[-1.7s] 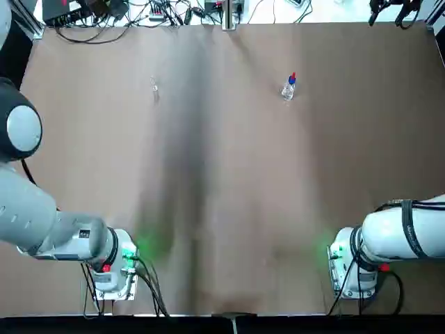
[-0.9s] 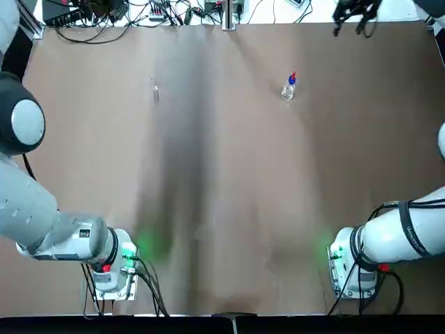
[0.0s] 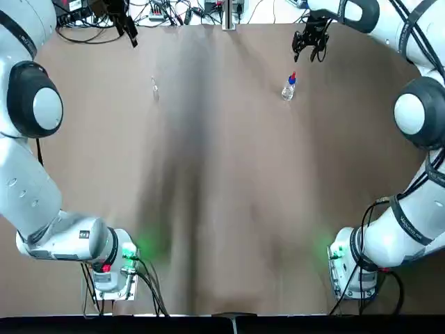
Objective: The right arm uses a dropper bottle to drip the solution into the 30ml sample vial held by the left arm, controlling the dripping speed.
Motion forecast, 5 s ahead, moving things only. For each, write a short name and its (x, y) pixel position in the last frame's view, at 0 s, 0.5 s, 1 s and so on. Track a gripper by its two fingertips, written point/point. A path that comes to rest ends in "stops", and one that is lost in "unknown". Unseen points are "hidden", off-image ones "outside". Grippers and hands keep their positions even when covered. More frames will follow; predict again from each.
left gripper: (134, 47)/(137, 34) (135, 51)/(138, 36) (136, 55)/(138, 38) (139, 66)/(142, 49) (143, 79)/(147, 62) (147, 88)/(150, 71) (152, 91)/(154, 74) (154, 92)/(156, 77) (153, 90)/(155, 81) stops
right gripper: (296, 61)/(311, 61) (293, 66)/(306, 66) (290, 72)/(301, 72) (289, 75)/(298, 75) stops

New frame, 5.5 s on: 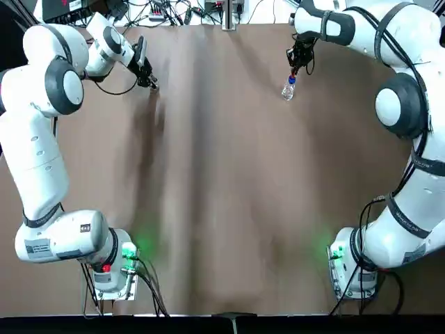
glass dropper with red bulb: (291, 80) (294, 71) (296, 68) (297, 64) (296, 59) (292, 55) (287, 51) (280, 51) (272, 53) (264, 53) (255, 49)
clear glass sample vial: (155, 86) (159, 79) (172, 72) (187, 73) (201, 74) (213, 76) (219, 78) stops
left gripper: (154, 88)/(156, 81) (159, 82)/(162, 74) (173, 77)/(176, 69) (188, 77)/(190, 70) (201, 78)/(204, 72) (213, 80)/(216, 74) (219, 83)/(221, 77) stops
right gripper: (292, 73)/(296, 74) (295, 65)/(298, 65) (296, 61)/(300, 62) (297, 57)/(301, 57) (296, 52)/(300, 53) (294, 47)/(298, 48) (289, 44)/(293, 45) (282, 43)/(286, 45) (274, 45)/(278, 47) (267, 44)/(270, 46) (258, 41)/(261, 43)

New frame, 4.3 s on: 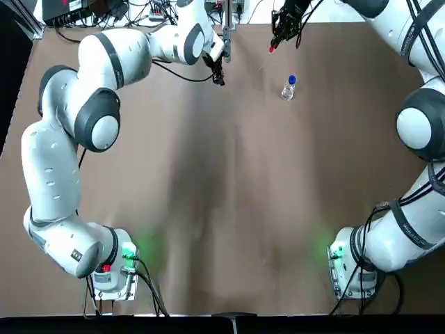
glass dropper with red bulb: (268, 54) (259, 51) (250, 47) (245, 47) (240, 51) (236, 56) (234, 58) (233, 60) (232, 61) stops
right gripper: (271, 46)/(275, 48) (262, 42)/(266, 45) (254, 39)/(257, 41) (248, 39)/(251, 41) (243, 43)/(246, 45) (239, 48)/(242, 51) (237, 52)/(241, 54) (236, 52)/(240, 55) (235, 54)/(238, 57) stops

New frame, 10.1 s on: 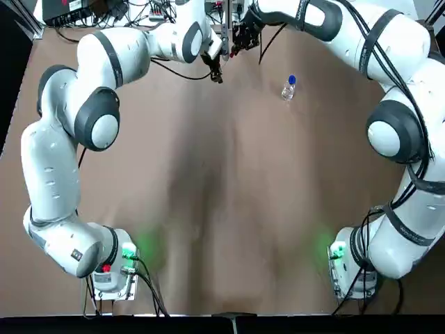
clear glass sample vial: (220, 76) (215, 74) (211, 71) (208, 70) (215, 75) (221, 80) stops
left gripper: (219, 83)/(222, 76) (215, 80)/(218, 73) (210, 77)/(213, 70) (208, 75)/(211, 69) (214, 81)/(217, 74) (221, 86)/(223, 79) stops

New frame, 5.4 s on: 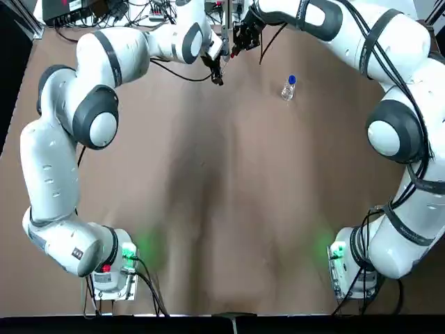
glass dropper with red bulb: (229, 59) (229, 60) (229, 60) (229, 60) (229, 59) (233, 53) (254, 35) (285, 34) (300, 47) (299, 63) (298, 66)
clear glass sample vial: (220, 79) (220, 79) (220, 79) (220, 79) (220, 79) (219, 78) (211, 73) (187, 71) (174, 76) (175, 85) (174, 86)
left gripper: (220, 85)/(222, 78) (220, 85)/(222, 78) (220, 85)/(222, 78) (220, 85)/(222, 78) (220, 85)/(222, 78) (219, 84)/(222, 77) (211, 77)/(214, 71) (187, 74)/(190, 67) (174, 79)/(177, 72) (175, 86)/(178, 79) (175, 87)/(177, 79)
right gripper: (232, 52)/(235, 54) (232, 53)/(235, 55) (232, 53)/(235, 55) (232, 53)/(235, 55) (232, 53)/(235, 55) (236, 46)/(239, 48) (258, 26)/(261, 29) (288, 26)/(291, 29) (302, 39)/(305, 40) (299, 55)/(303, 57) (298, 58)/(302, 60)

